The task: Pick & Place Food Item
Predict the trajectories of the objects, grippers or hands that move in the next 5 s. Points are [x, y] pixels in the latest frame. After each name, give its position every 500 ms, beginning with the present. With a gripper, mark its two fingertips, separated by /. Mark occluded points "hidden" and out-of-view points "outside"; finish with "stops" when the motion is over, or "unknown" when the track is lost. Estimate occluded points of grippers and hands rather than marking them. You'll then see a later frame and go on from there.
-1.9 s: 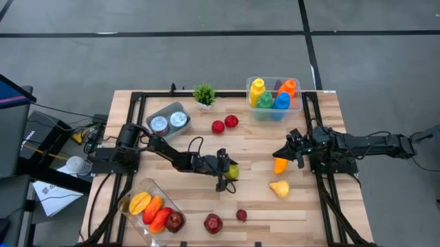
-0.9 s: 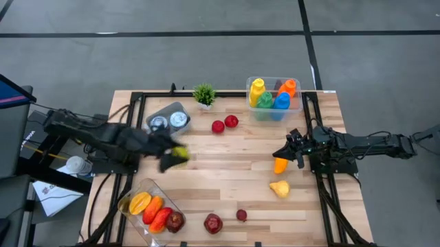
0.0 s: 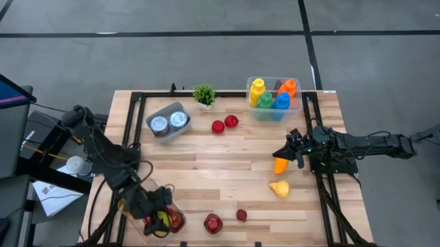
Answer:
green pear: [160, 220] [159, 225] [157, 230] [157, 232] [159, 234] stops
robot's left gripper: [169, 217]/[168, 232] [168, 227]/[166, 243] [167, 228]/[164, 244] [164, 230]/[162, 246] [164, 229]/outside [172, 223]/[168, 240] [210, 188]/[200, 207] [222, 214]/[210, 231] [224, 218]/[212, 234] stops

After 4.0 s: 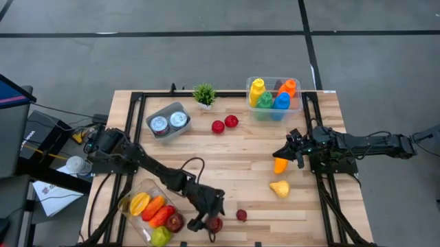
dark red pomegranate: [213, 223] [213, 223] [212, 222] [213, 220] [216, 202] [200, 183] [167, 189] [151, 208] [141, 221] stops
robot's left gripper: [224, 218]/[212, 234] [222, 217]/[210, 233] [221, 219]/[209, 234] [221, 216]/[212, 230] [222, 205]/[216, 216] [217, 165]/[217, 176] [160, 181]/[164, 189] [151, 205]/[150, 218] [153, 216]/[149, 230] [152, 218]/[146, 237] [168, 204]/[161, 221]

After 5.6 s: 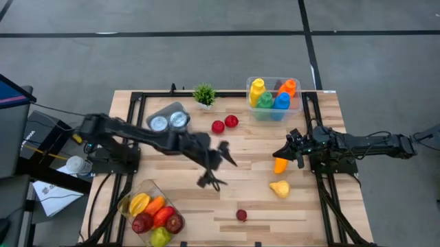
small dark red plum: [241, 215] [241, 215] [241, 215] [237, 210] [232, 206] hidden hidden hidden hidden [155, 194] [155, 194]
robot's left gripper: [237, 165]/[227, 183] [250, 200]/[240, 215] [255, 215]/[246, 230] [250, 214]/[245, 225] [240, 204]/[238, 215] [175, 182]/[176, 193] [154, 182]/[157, 191] [151, 189]/[154, 198] [152, 189]/[157, 203] [195, 158]/[198, 173] [217, 110]/[226, 122]

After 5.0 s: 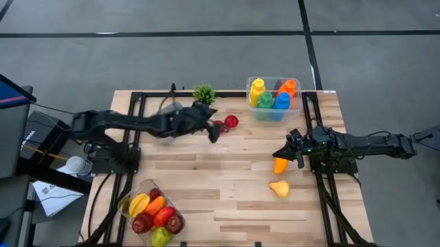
round red apple: [218, 127] [218, 127] [219, 130] [219, 133] [187, 153] [150, 177] [136, 196] [133, 203] [133, 206] [133, 210] [135, 215]
robot's left gripper: [217, 110]/[226, 122] [219, 114]/[228, 123] [218, 123]/[226, 132] [221, 128]/[227, 136] [202, 148]/[204, 159] [153, 177]/[155, 188] [140, 194]/[138, 208] [134, 200]/[131, 214] [129, 200]/[127, 216] [132, 201]/[129, 220] [152, 181]/[152, 197]

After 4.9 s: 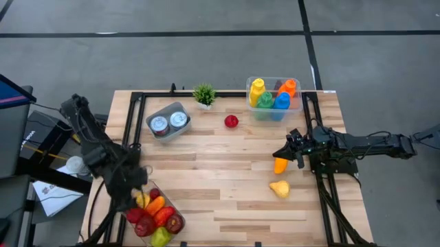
robot's left gripper: [140, 192]/[139, 209] [194, 123]/[200, 140] [228, 99]/[236, 111] [232, 106]/[241, 117] [232, 109]/[239, 121] [230, 108]/[237, 120] [230, 109]/[235, 121] [230, 112]/[234, 124] [230, 114]/[234, 126] stops

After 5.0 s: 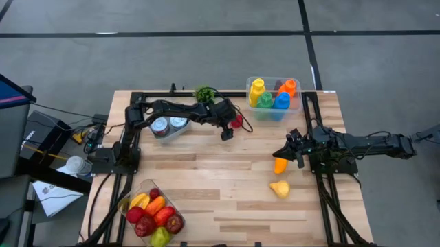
round red apple: [236, 121] [236, 121] [235, 121] [236, 122] [236, 123] [236, 124] [238, 133] [211, 153] [164, 177] [143, 193] [145, 193]
robot's left gripper: [229, 116]/[233, 129] [230, 114]/[234, 127] [239, 105]/[243, 118] [238, 110]/[241, 123] [234, 117]/[237, 129] [235, 117]/[237, 128] [238, 128]/[240, 137] [226, 142]/[227, 153] [164, 169]/[167, 179] [139, 187]/[143, 197] [141, 187]/[145, 197]

